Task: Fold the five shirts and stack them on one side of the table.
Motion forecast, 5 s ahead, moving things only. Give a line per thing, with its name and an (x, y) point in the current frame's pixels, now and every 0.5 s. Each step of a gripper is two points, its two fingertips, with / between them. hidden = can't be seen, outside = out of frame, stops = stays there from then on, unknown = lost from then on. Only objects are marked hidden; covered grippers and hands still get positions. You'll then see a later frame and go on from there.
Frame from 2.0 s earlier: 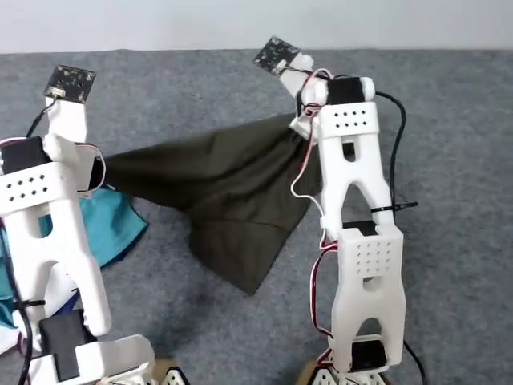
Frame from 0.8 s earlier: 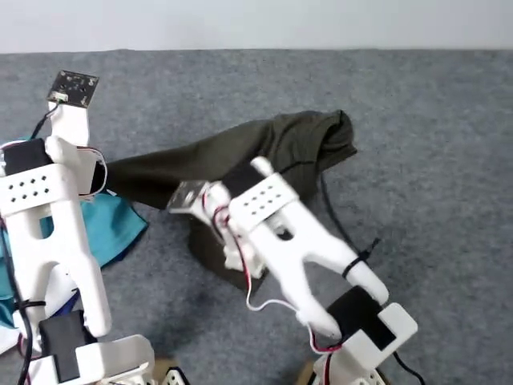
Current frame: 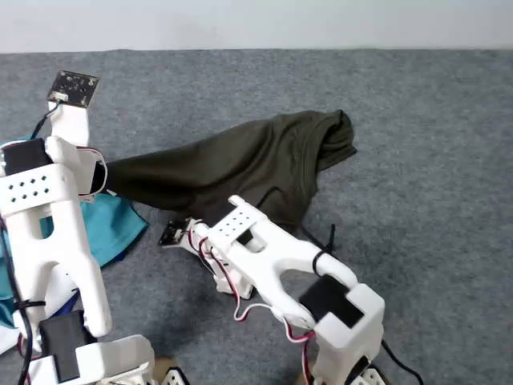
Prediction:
dark olive T-shirt: (236, 186) (234, 187) (236, 164) (239, 134) (249, 138) (263, 165) (278, 191) (287, 187) (293, 175) (291, 168) (287, 179)
left gripper: (91, 174)/(97, 175) (91, 174)/(97, 175) (86, 142)/(93, 143) (79, 103)/(87, 104) (62, 98)/(70, 98) (37, 116)/(46, 114) (11, 134)/(21, 130) (80, 127)/(88, 127) (157, 108)/(164, 113) (160, 92)/(165, 97) (152, 104)/(158, 109)
right gripper: (243, 289)/(249, 271) (242, 279)/(246, 271) (293, 215)/(297, 209) (356, 137)/(363, 131) outside outside outside outside (409, 54)/(415, 48) (400, 46)/(407, 40) (396, 81)/(402, 76)

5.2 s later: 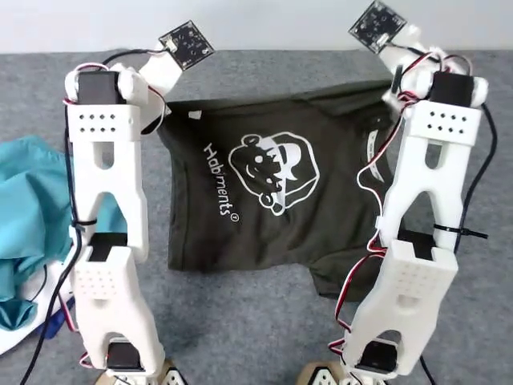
dark olive T-shirt: (285, 186) (289, 201) (294, 216) (297, 225) (293, 225) (289, 226) (289, 226) (289, 226) (288, 224) stops
left gripper: (149, 112)/(155, 117) (160, 157)/(165, 161) (170, 201)/(175, 205) (174, 226)/(182, 235) (166, 218)/(184, 234) (164, 203)/(186, 217) (173, 186)/(193, 196) (163, 181)/(169, 184) (162, 175)/(172, 178) (161, 168)/(176, 172) (187, 156)/(207, 163)
right gripper: (394, 102)/(400, 97) (399, 155)/(404, 150) (403, 208)/(407, 203) (406, 247)/(413, 238) (404, 249)/(417, 233) (391, 223)/(408, 208) (369, 186)/(387, 175) (380, 178)/(387, 174) (378, 176)/(386, 172) (377, 174)/(384, 170) (395, 166)/(412, 159)

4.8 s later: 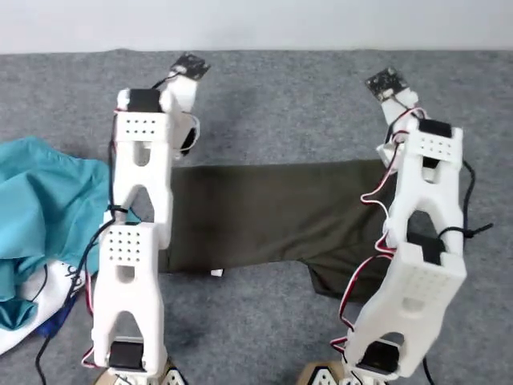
dark olive T-shirt: (287, 222) (287, 222) (287, 222) (287, 222) (287, 222) (288, 221) (284, 214) (279, 210) stops
left gripper: (167, 152)/(186, 158) (218, 161)/(238, 171) (280, 188)/(296, 202) (351, 255)/(357, 275) (346, 280)/(351, 298) (346, 289)/(349, 294) (353, 242)/(355, 248) (330, 205)/(334, 210) (322, 201)/(326, 206) (317, 192)/(327, 203) (308, 187)/(321, 202)
right gripper: (384, 164)/(400, 156) (411, 168)/(429, 163) (439, 184)/(458, 180) (449, 220)/(469, 216) (449, 226)/(469, 222) (450, 224)/(471, 220) (450, 224)/(471, 220) (449, 225)/(469, 221) (449, 225)/(469, 221) (468, 235)/(488, 233) (485, 245)/(505, 245)

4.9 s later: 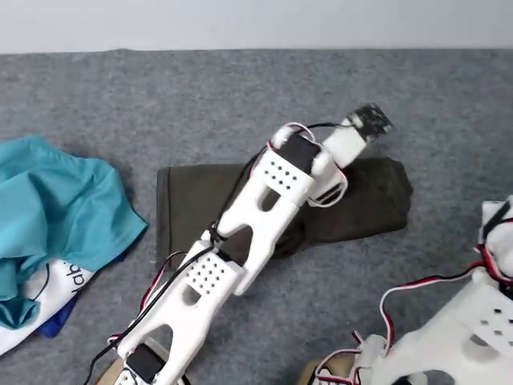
dark olive T-shirt: (279, 210) (279, 210) (279, 210) (279, 210) (279, 210) (279, 210) (280, 209) (262, 204) (252, 201) (280, 201) (301, 201)
left gripper: (313, 184)/(327, 200) (273, 180)/(289, 192) (269, 166)/(286, 177) (193, 172)/(215, 178) (159, 191)/(185, 192) (155, 214)/(181, 214) (171, 217)/(181, 217) (157, 196)/(163, 196) (156, 191)/(163, 191) (226, 186)/(232, 188) (296, 186)/(302, 189)
right gripper: (483, 243)/(503, 243) (488, 246)/(508, 246) (486, 248)/(506, 248) (457, 247)/(477, 244) (451, 247)/(471, 244) stops

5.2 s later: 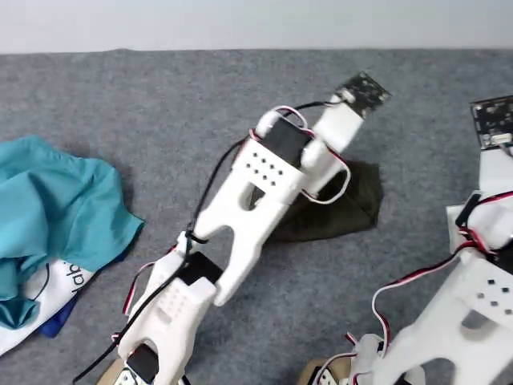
left gripper: (322, 186)/(328, 190) (325, 175)/(343, 190) (232, 149)/(254, 158) (143, 188)/(164, 192) (123, 231)/(144, 234) (120, 243)/(141, 245) stops
right gripper: (451, 247)/(471, 244) (452, 246)/(472, 243) (410, 242)/(430, 240) (337, 198)/(356, 196) (281, 184)/(300, 179) (279, 191)/(296, 185) (299, 196)/(315, 191) (285, 198)/(302, 193) (289, 197)/(297, 195) (330, 199)/(336, 196) (322, 197)/(331, 192)

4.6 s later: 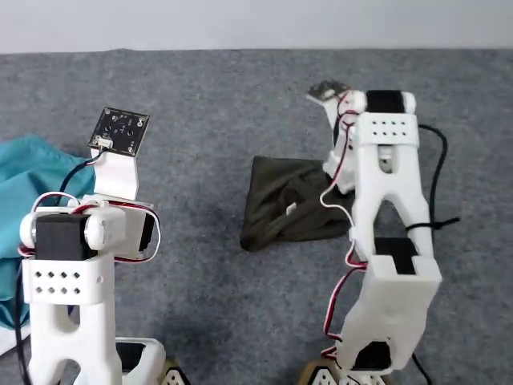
dark olive T-shirt: (309, 201) (310, 203) (311, 205) (311, 206) (311, 207) (313, 212) (313, 214) stops
right gripper: (340, 199)/(345, 197) (318, 196)/(328, 191) (296, 193)/(310, 185) (281, 190)/(295, 182) (272, 189)/(284, 183) (277, 193)/(285, 189) (293, 213)/(301, 209) (345, 238)/(355, 232) (325, 223)/(340, 215) (313, 216)/(330, 210) (340, 190)/(358, 188)

